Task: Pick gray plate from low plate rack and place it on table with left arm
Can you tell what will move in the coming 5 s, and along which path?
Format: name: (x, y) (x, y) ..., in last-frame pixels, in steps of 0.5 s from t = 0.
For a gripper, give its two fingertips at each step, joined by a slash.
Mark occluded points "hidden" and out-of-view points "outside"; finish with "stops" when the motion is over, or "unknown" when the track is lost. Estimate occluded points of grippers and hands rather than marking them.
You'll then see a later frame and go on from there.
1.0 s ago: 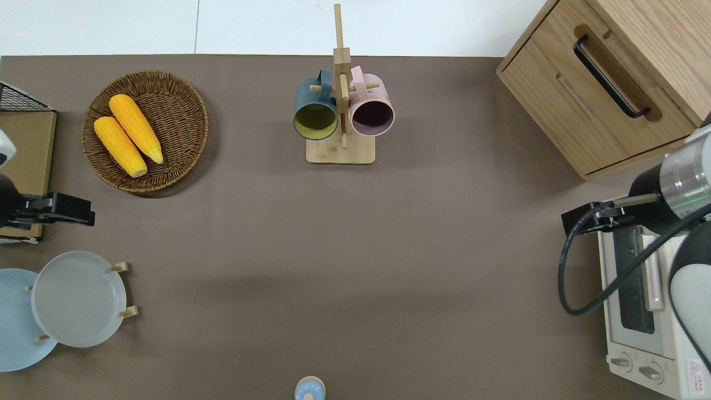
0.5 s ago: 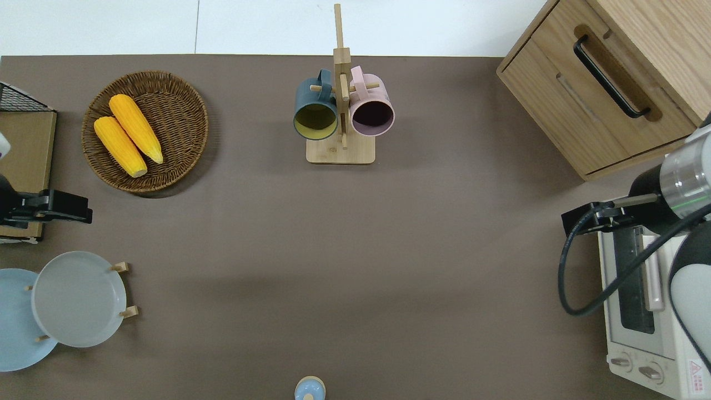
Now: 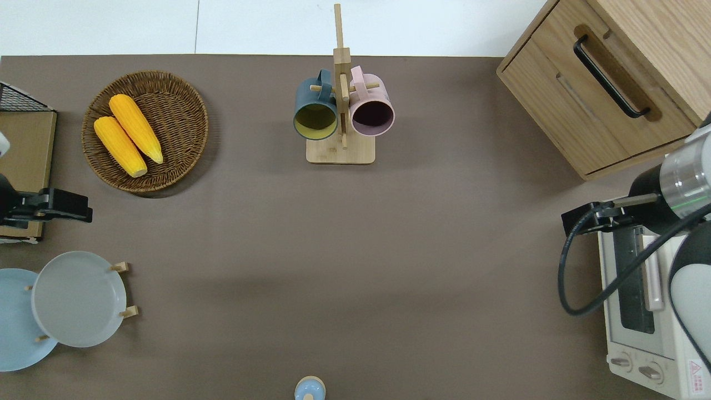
gray plate: (79, 299) (79, 299) (79, 299) (79, 299) (77, 296) (75, 291) (76, 286) (107, 277) (137, 266) (166, 270) (195, 279)
left gripper: (91, 210)/(89, 217) (83, 228)/(79, 237) (77, 248)/(72, 258) (86, 271)/(79, 282) (83, 279)/(76, 290) (71, 273)/(64, 283) (63, 267)/(56, 277) (83, 261)/(79, 273) (103, 256)/(103, 268) (136, 262)/(136, 272) (172, 272)/(172, 280)

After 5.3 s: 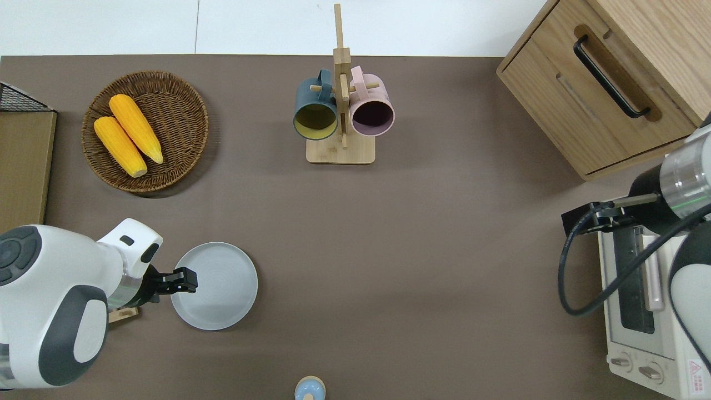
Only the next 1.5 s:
left gripper: (197, 279)/(196, 286) (194, 275)/(192, 282) (154, 246)/(152, 254) (127, 236)/(126, 242)

